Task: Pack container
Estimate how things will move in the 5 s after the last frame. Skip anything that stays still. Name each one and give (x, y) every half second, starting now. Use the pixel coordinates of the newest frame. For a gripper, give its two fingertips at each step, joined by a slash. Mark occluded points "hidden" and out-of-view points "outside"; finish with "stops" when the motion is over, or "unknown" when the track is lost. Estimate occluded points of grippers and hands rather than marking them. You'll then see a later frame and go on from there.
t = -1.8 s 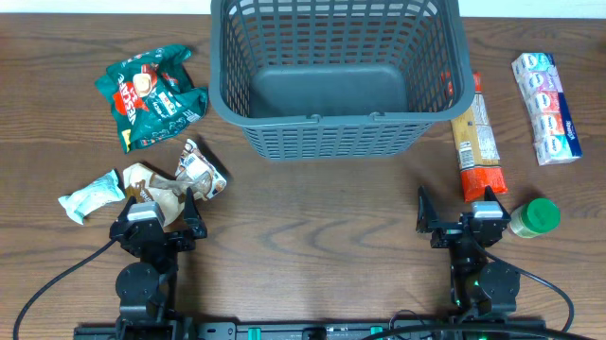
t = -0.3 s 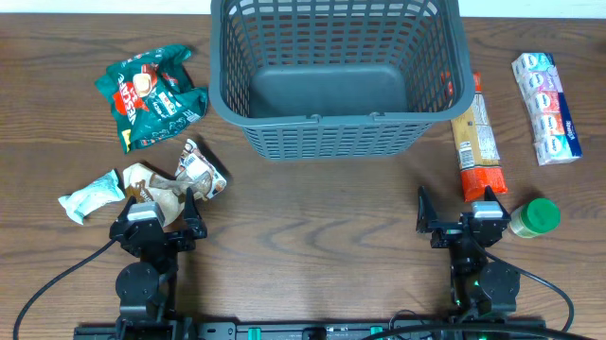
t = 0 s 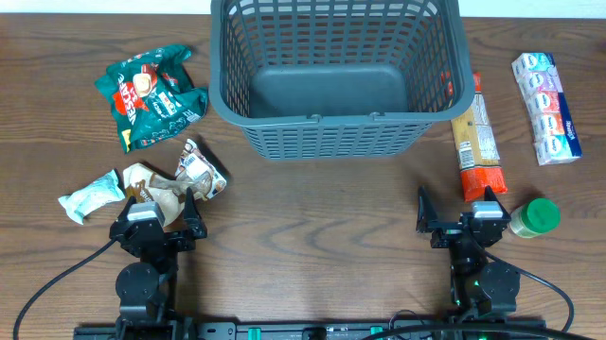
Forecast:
orange spaghetti packet: (474, 137) (474, 137) (474, 137) (474, 137) (474, 137) (474, 137) (474, 137) (474, 137) (476, 135) (507, 98) (514, 47)
robot's right gripper: (428, 190)/(478, 188) (428, 190)/(478, 188) (428, 190)/(478, 189) (461, 165)/(514, 175) (598, 43)/outside (522, 76)/(575, 82) (480, 113)/(521, 116) (456, 146)/(494, 146) (476, 149)/(476, 149) (486, 130)/(486, 131) outside

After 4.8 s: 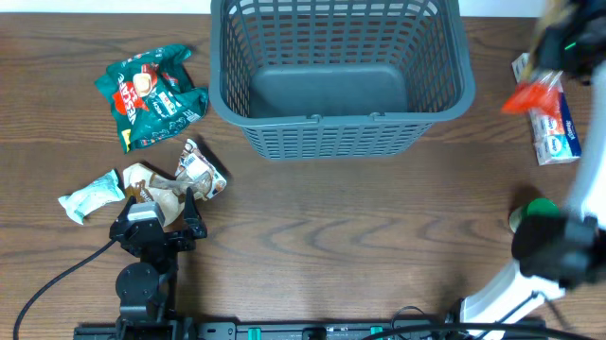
orange spaghetti packet: (549, 45) (461, 49) (373, 52) (326, 74) (323, 99) stops
multicolour tissue multipack: (546, 108) (546, 108) (546, 108) (546, 108) (546, 108) (546, 108) (546, 108) (546, 108) (545, 108) (542, 90) (537, 47)
robot's right gripper: (559, 45)/(559, 45) outside (385, 50)/(385, 50) (347, 90)/(347, 90) (332, 102)/(348, 68) (441, 29)/(507, 7) outside (567, 98)/outside (539, 131)/(581, 141) (543, 142)/(545, 142) (549, 98)/(553, 99)

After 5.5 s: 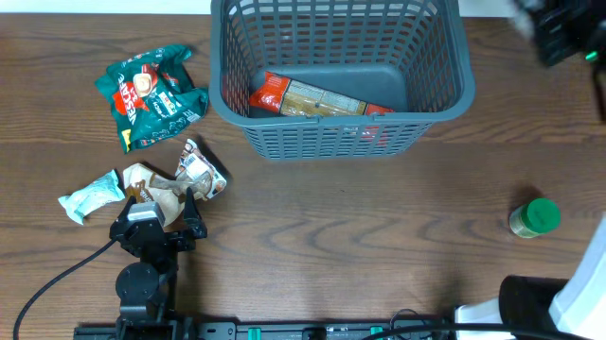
multicolour tissue multipack: (532, 4) (390, 35) (323, 71) (321, 80) (334, 74) stops
robot's right gripper: outside (413, 57)/(416, 53) (352, 96)/(354, 93) (346, 104)/(371, 72) (421, 28)/(482, 17) (569, 55)/outside (565, 113)/(597, 161) (540, 179)/(563, 221) (525, 210)/(546, 250) (527, 202)/(547, 242) (517, 208)/(535, 247)

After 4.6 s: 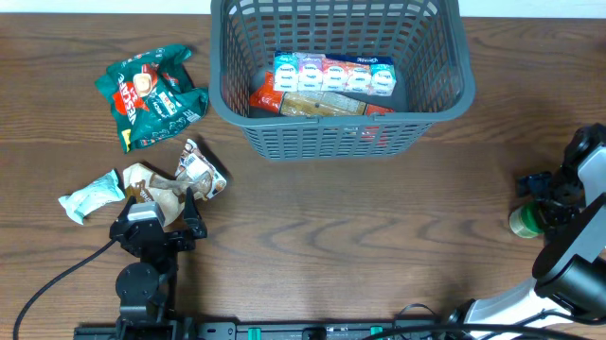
green-lidded jar: (535, 218) (534, 219) (532, 219) (546, 178) hidden (422, 15) hidden hidden (375, 92) stops
robot's right gripper: (525, 203)/(545, 243) (518, 208)/(534, 244) (519, 213)/(531, 237) (575, 117)/(592, 144) outside/(550, 6) (380, 46)/(411, 40) (365, 85)/(391, 79) (356, 89)/(399, 80) (372, 33)/(424, 22) outside outside

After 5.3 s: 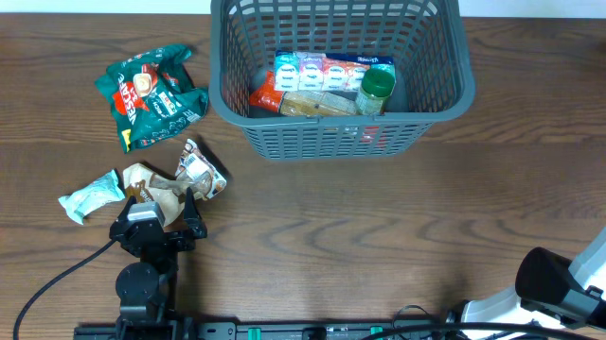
green Nescafe bag: (151, 97) (151, 97) (151, 97) (151, 97) (151, 97) (151, 97) (151, 97) (151, 96) (151, 96) (129, 34) (252, 26)
robot's left gripper: (137, 197)/(188, 190) (131, 198)/(181, 186) (84, 70)/(151, 56) (88, 64)/(143, 42) (116, 89)/(159, 70) (132, 103)/(172, 87) (138, 108)/(176, 92) (158, 95)/(160, 94) (152, 95)/(155, 94) (99, 15)/(103, 14) outside/(243, 1)

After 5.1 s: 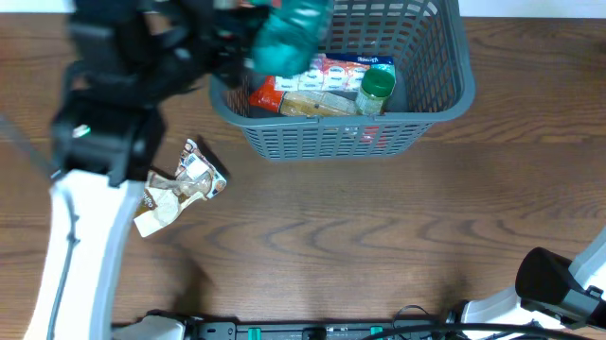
green Nescafe bag: (284, 27) (388, 59) (372, 76) (363, 85) stops
beige and brown snack pouch: (174, 188) (174, 188) (174, 188) (174, 188) (174, 188) (174, 188) (174, 188) (174, 188) (174, 186) (169, 155) (157, 99)
robot's left gripper: (272, 8)/(276, 10) (359, 62)/(361, 65) (353, 82)/(358, 90) (327, 29)/(355, 72) (106, 59)/(174, 62) (112, 152)/(169, 147) (154, 175)/(194, 201) (157, 165)/(188, 195) (172, 174)/(198, 202) (182, 176)/(185, 180) (134, 55)/(141, 59)

